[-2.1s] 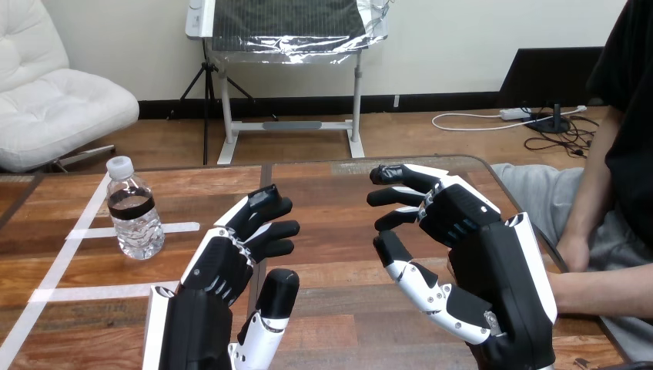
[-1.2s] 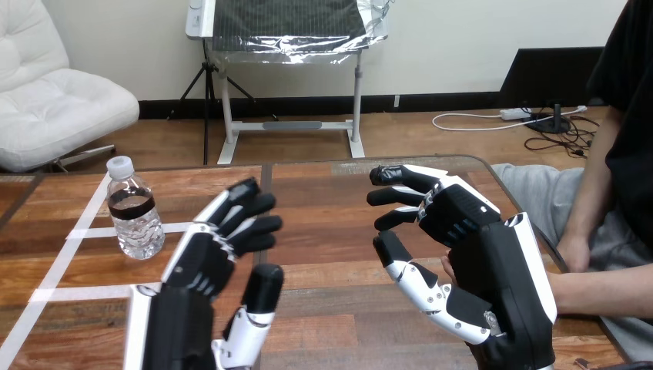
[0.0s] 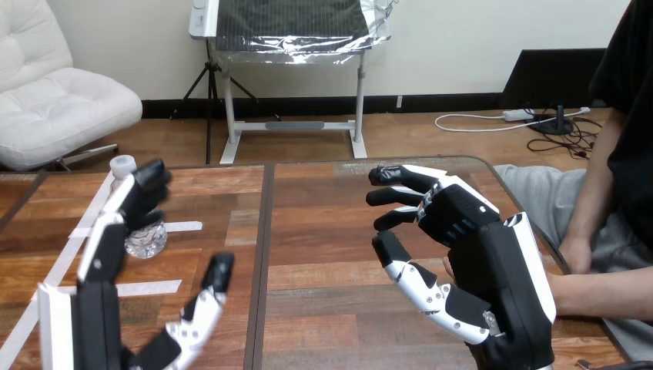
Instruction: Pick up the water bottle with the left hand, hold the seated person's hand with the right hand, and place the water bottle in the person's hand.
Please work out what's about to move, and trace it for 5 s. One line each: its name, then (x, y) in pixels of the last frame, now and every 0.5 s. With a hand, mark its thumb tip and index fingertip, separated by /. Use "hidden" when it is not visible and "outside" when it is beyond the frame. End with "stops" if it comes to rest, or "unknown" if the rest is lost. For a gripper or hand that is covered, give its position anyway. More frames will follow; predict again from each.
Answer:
left robot hand: (225, 257)/(159, 164) (208, 218)/(131, 120) (191, 202)/(102, 100) (175, 185)/(72, 79) (171, 184)/(80, 78) (156, 189)/(85, 96) (149, 190)/(94, 103) (152, 187)/(107, 108) (166, 186)/(122, 111) (172, 184)/(130, 111) (172, 181)/(133, 110)

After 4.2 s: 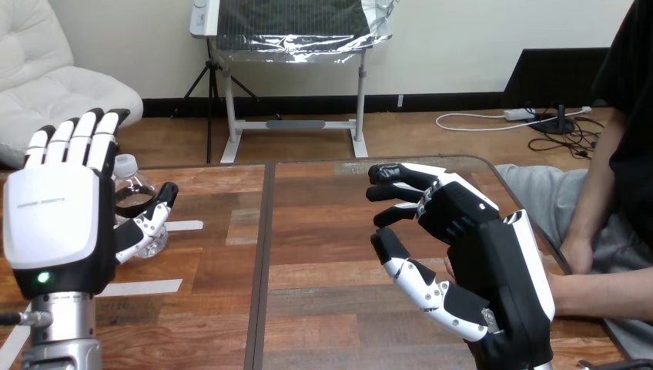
left robot hand: (171, 185)/(128, 111) (172, 183)/(131, 110) (172, 181)/(134, 109) (172, 178)/(136, 109) (168, 176)/(134, 110) (165, 174)/(133, 112) (166, 177)/(137, 118) (168, 180)/(140, 125) (168, 186)/(142, 134) (164, 195)/(142, 146) (160, 198)/(140, 149)

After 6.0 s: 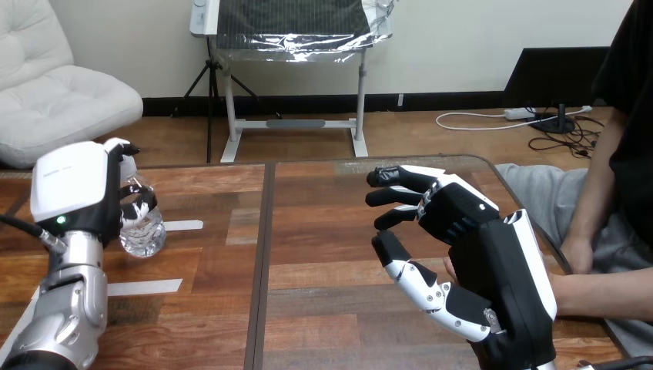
left robot hand: (151, 198)/(137, 149) (149, 191)/(138, 153) (149, 189)/(138, 157) (151, 189)/(139, 156) (151, 190)/(140, 154) (149, 200)/(137, 151) (150, 211)/(133, 149) stops

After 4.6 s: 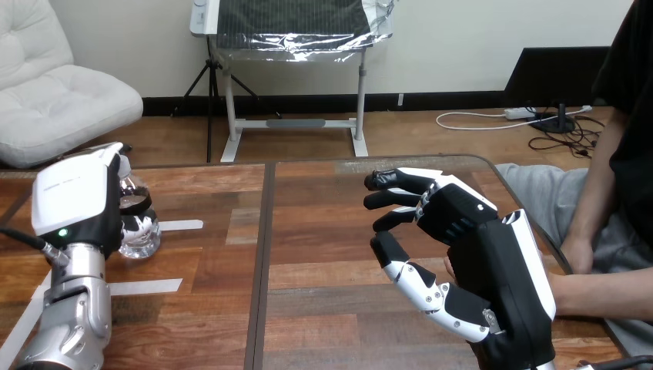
clear water bottle with black label: (133, 211) (133, 211) (132, 211) (132, 212) (132, 212) (132, 212) (132, 212) (133, 212) (135, 216) (136, 223) (136, 225)
left robot hand: (149, 214)/(129, 149) (150, 212)/(127, 142) (140, 218)/(123, 142) (153, 218)/(126, 147) (158, 210)/(129, 143) (161, 212)/(136, 146) (159, 214)/(134, 149) (150, 206)/(137, 151) (150, 199)/(140, 157) (158, 199)/(143, 169) (160, 199)/(142, 174)

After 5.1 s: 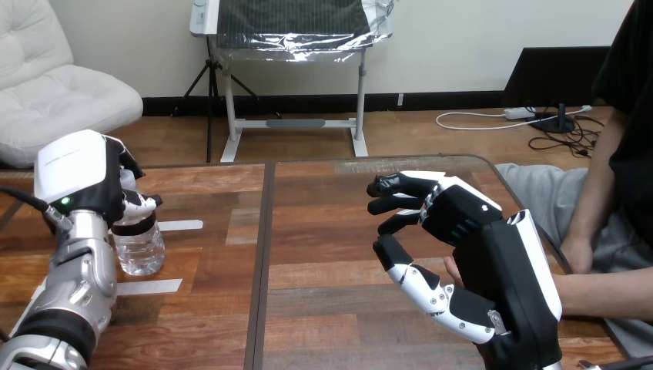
clear water bottle with black label: (136, 225) (137, 225) (156, 228) (190, 235) (192, 235) (192, 237) (196, 240) (200, 244) (203, 251) stops
left robot hand: (160, 199)/(142, 175) (162, 199)/(144, 176) (180, 200)/(160, 174) (218, 209)/(199, 172) (225, 223)/(202, 168) (225, 222)/(203, 171) (233, 220)/(211, 175) (240, 219)/(218, 180) (244, 218)/(224, 189) stops

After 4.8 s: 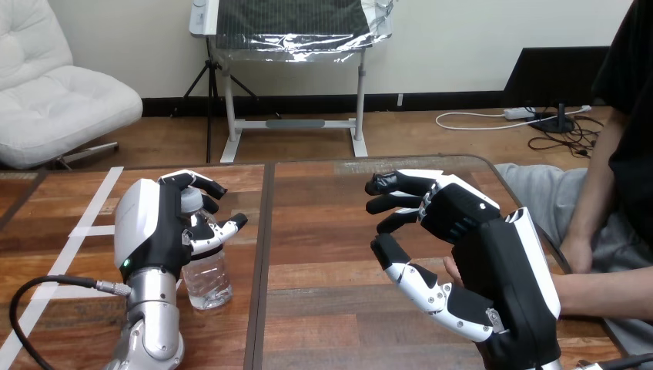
clear water bottle with black label: (203, 251) (202, 253) (206, 258) (215, 264) (223, 269) (224, 271) (225, 273) (223, 273) stops
left robot hand: (244, 218)/(225, 192) (246, 219)/(227, 194) (254, 219)/(234, 196) (271, 219)/(249, 196) (287, 216)/(264, 192) (294, 208)/(270, 183) (300, 200)/(276, 174) (294, 215)/(273, 178) (287, 234)/(267, 181) (279, 256)/(251, 180) (274, 261)/(244, 175)
right robot hand: (377, 239)/(366, 186) (379, 238)/(367, 185) (381, 234)/(370, 179) (388, 220)/(382, 164) (398, 214)/(397, 152) (406, 227)/(408, 153) (413, 240)/(418, 154) (408, 244)/(413, 154) (403, 248)/(408, 154) (396, 249)/(401, 155) (392, 249)/(396, 156)
human hand on the left: (445, 258)/(454, 287) (445, 258)/(454, 287) (445, 258)/(445, 277) (465, 248)/(448, 265) (486, 237)/(454, 259) (486, 237)/(450, 264) (486, 237)/(447, 268) (485, 237)/(451, 268) (485, 237)/(455, 267) (486, 238)/(456, 260) (486, 237)/(454, 252)

